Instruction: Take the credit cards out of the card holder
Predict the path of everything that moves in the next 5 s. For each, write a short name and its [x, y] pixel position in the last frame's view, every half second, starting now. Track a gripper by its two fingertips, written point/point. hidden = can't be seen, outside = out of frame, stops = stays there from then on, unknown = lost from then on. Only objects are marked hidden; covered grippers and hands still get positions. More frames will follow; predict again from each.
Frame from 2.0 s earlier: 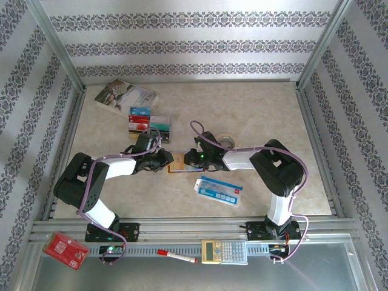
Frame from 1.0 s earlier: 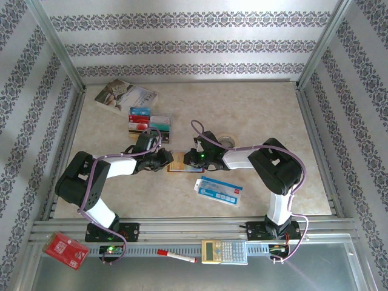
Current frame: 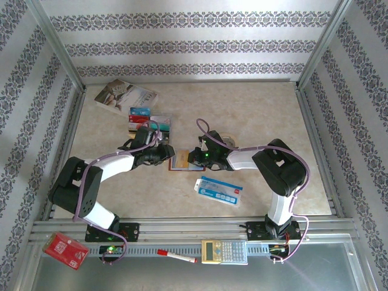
orange credit card: [182, 159] [182, 159] [181, 159] [185, 158] [195, 145] [190, 138] [189, 134] [189, 134] [176, 137] [153, 138] [144, 138]
robot's left gripper: [171, 156]/[175, 154] [176, 157]/[178, 156] [176, 158]/[178, 157] [175, 158]/[179, 156] [174, 148]/[180, 145] [181, 140]/[186, 136] [184, 137]/[186, 135] [184, 134]/[185, 134] [174, 135]/[175, 135] [149, 139]/[149, 139] [140, 141]/[140, 141]
robot's right gripper: [188, 160]/[188, 160] [188, 160]/[188, 160] [186, 160]/[188, 161] [189, 159]/[189, 160] [199, 147]/[199, 148] [194, 139]/[195, 139] [194, 136]/[194, 136] [195, 136]/[195, 136] [203, 137]/[210, 141] [211, 139]/[222, 145] [212, 139]/[225, 145]

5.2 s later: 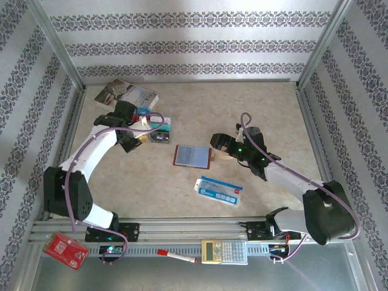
orange credit card: [140, 138] [139, 138] [139, 137] [139, 135] [140, 134] [140, 133] [140, 132] [140, 131] [140, 130] [141, 131] [143, 132]
robot's left gripper: [133, 142]/[133, 143] [131, 142]/[132, 142] [132, 135]/[132, 135] [137, 130]/[137, 131] [136, 132]/[136, 133] [140, 129]/[140, 129] [138, 131]/[138, 131] [138, 131]/[138, 132] [138, 127]/[138, 128] [138, 129]/[138, 129] [141, 131]/[141, 131]
robot's right gripper: [212, 139]/[226, 145] [212, 137]/[225, 144] [213, 136]/[226, 144] [213, 137]/[226, 145] [212, 137]/[225, 145] [211, 137]/[224, 145] [208, 138]/[222, 146] [207, 137]/[221, 145] [205, 137]/[219, 146] stops

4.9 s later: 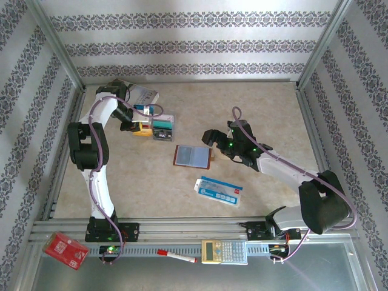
robot's left gripper: [140, 130]/[140, 130] [144, 132]/[144, 133] [146, 134]/[146, 135] [146, 134]/[146, 136] [147, 127]/[146, 131] [144, 104]/[151, 112] [135, 134]/[146, 132] [140, 148]/[152, 143] [151, 151]/[160, 147] [173, 161]/[178, 158] [180, 160]/[184, 158]
robot's right gripper: [204, 138]/[219, 147] [204, 138]/[219, 147] [204, 138]/[219, 147] [204, 138]/[218, 147] [204, 138]/[218, 147] [193, 149]/[210, 153] [182, 151]/[201, 151] [186, 159]/[204, 157] [190, 159]/[204, 158] stops

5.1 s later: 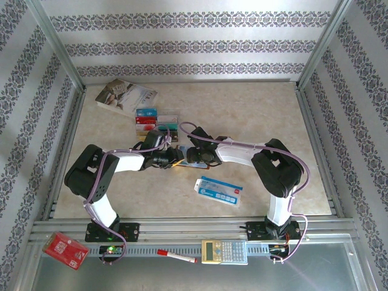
robot's left gripper: [181, 161]/[184, 158] [183, 159]/[186, 157] [191, 156]/[194, 154] [198, 158]/[202, 156] [193, 154]/[198, 151] [174, 151]/[180, 149] [178, 151]/[181, 150] stops
robot's right gripper: [191, 158]/[202, 158] [192, 155]/[204, 156] [201, 142]/[212, 146] [207, 144]/[218, 148] [207, 145]/[218, 150] [193, 150]/[199, 154] [191, 153]/[193, 155] stops

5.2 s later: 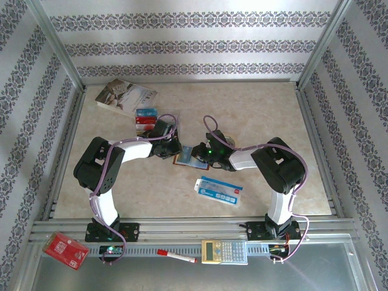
blue credit card: [185, 155] [187, 156] [189, 156] [189, 156] [189, 156] [191, 155] [195, 154] [198, 151] [196, 146] [195, 141] [194, 140]
robot's left gripper: [180, 151]/[181, 151] [179, 152]/[183, 151] [180, 152]/[183, 151] [184, 152]/[185, 152] [183, 154]/[184, 153] [183, 153]/[184, 153] [182, 153]/[185, 152] [180, 151]/[186, 149] [184, 146]/[192, 141] [189, 144]/[197, 139] [193, 139]/[196, 137]
robot's right gripper: [191, 154]/[192, 154] [194, 154]/[194, 155] [197, 155]/[197, 155] [197, 155]/[197, 155] [194, 155]/[197, 156] [194, 155]/[195, 156] [201, 156]/[201, 157] [205, 148]/[205, 149] [203, 147]/[204, 148] [202, 140]/[202, 140] [201, 137]/[201, 137]

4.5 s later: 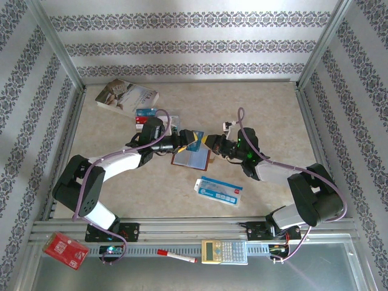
blue credit card: [195, 141] [194, 140] [194, 139] [192, 138] [181, 127] [169, 116] [158, 106] [155, 106] [152, 107] [149, 111] [147, 111]
robot's left gripper: [189, 144]/[197, 139] [193, 139]/[196, 137] [191, 137]/[192, 136] [189, 138]/[189, 138] [177, 127]/[177, 127] [173, 116]/[174, 116] [152, 98]/[153, 98] [154, 97]/[154, 97] [154, 103]/[154, 103] [150, 108]/[150, 109] [146, 107]/[146, 107]
robot's right gripper: [202, 140]/[202, 140] [201, 137]/[201, 137] [202, 138]/[202, 138] [202, 140]/[204, 143] [206, 144]/[214, 150] [203, 145]/[217, 151] [202, 145]/[218, 150] [202, 137]/[218, 143] [200, 135]/[217, 142] [197, 134]/[213, 142] [194, 133]/[210, 142]

